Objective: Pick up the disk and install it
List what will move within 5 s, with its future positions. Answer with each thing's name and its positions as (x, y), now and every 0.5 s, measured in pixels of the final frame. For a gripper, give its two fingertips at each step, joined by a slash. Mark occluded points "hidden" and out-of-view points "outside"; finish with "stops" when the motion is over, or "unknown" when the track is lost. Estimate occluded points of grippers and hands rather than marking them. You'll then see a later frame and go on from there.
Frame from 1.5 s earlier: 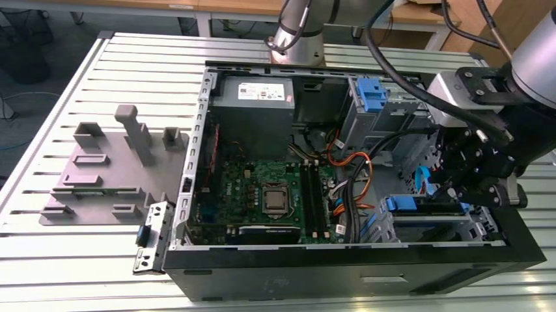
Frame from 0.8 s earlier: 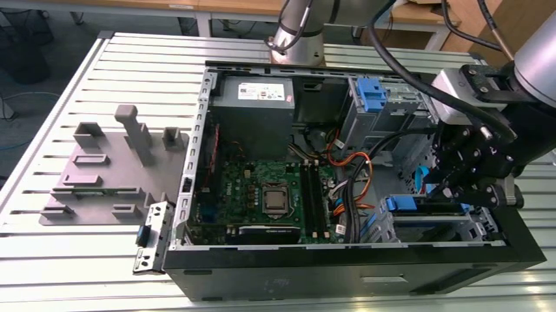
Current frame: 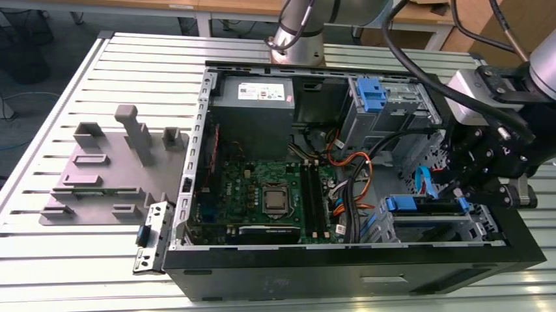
gripper: (443, 181)/(448, 195) (448, 181)/(454, 195) (448, 181)/(454, 194) (451, 178)/(457, 192) (451, 178)/(457, 191) (452, 177)/(458, 191) (452, 176)/(458, 190) (452, 176)/(458, 189) (453, 175)/(459, 188) stops

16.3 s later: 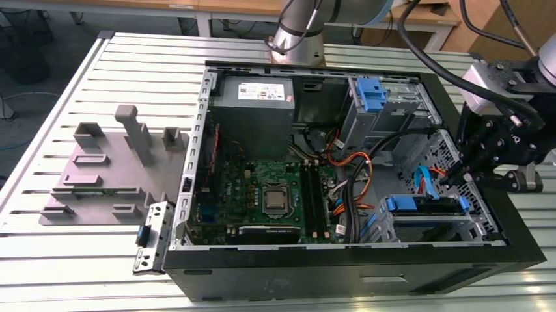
black power connector with orange wires: (445, 177) (446, 178) (446, 178) (447, 179) (447, 180) (448, 182) (449, 184) (451, 187) (452, 191) (453, 193) (453, 195)
gripper: (456, 176)/(458, 180) (456, 177)/(458, 181) (457, 178)/(459, 182) (457, 178)/(459, 182) (457, 179)/(459, 183) (458, 181)/(460, 185) (459, 183)/(461, 187) (461, 186)/(463, 190) (463, 189)/(465, 194) (463, 192)/(465, 196) (464, 195)/(466, 199)

